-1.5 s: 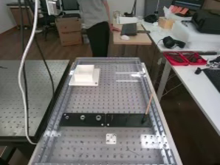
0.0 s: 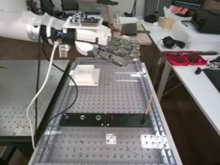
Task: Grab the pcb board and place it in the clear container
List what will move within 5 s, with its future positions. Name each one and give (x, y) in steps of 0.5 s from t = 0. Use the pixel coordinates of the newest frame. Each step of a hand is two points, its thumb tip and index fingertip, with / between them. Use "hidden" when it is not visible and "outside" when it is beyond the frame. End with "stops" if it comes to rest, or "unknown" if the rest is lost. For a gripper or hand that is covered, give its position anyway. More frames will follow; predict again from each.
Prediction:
five-fingered robot hand: (115, 51)/(132, 44) (112, 70)/(128, 64) (109, 89)/(123, 84) (109, 103)/(120, 99) (111, 110)/(122, 106) (113, 113)/(121, 109) (112, 114)/(120, 111) (112, 116)/(118, 113) (112, 116)/(117, 114) stops
human hand in black glove on the left: (112, 2)/(118, 3) (112, 8)/(119, 10) (113, 14)/(119, 17) (114, 19)/(120, 22) (115, 22)/(122, 25) (116, 24)/(122, 27) stops

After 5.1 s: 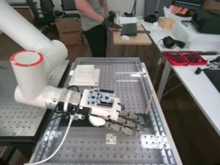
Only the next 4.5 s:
five-fingered robot hand: (112, 117)/(116, 115) (111, 89)/(117, 86) (116, 62)/(122, 59) (122, 59)/(129, 56) (125, 64)/(132, 61) (126, 66)/(135, 64) (121, 56)/(134, 52) (116, 45)/(133, 41) (113, 36)/(131, 32) (112, 30)/(128, 26)
human hand in black glove on the left: (116, 25)/(122, 27) (115, 13)/(121, 14) (116, 10)/(122, 12) (117, 12)/(123, 14) (117, 14)/(123, 16) (118, 16)/(123, 18) outside outside outside outside
bare human hand on the right: (112, 33)/(121, 31) (112, 33)/(121, 31) (112, 33)/(121, 31) (112, 33)/(121, 31) (113, 33)/(121, 31) (113, 32)/(121, 30) (117, 32)/(125, 29) (120, 31)/(129, 28) (121, 29)/(130, 26) outside

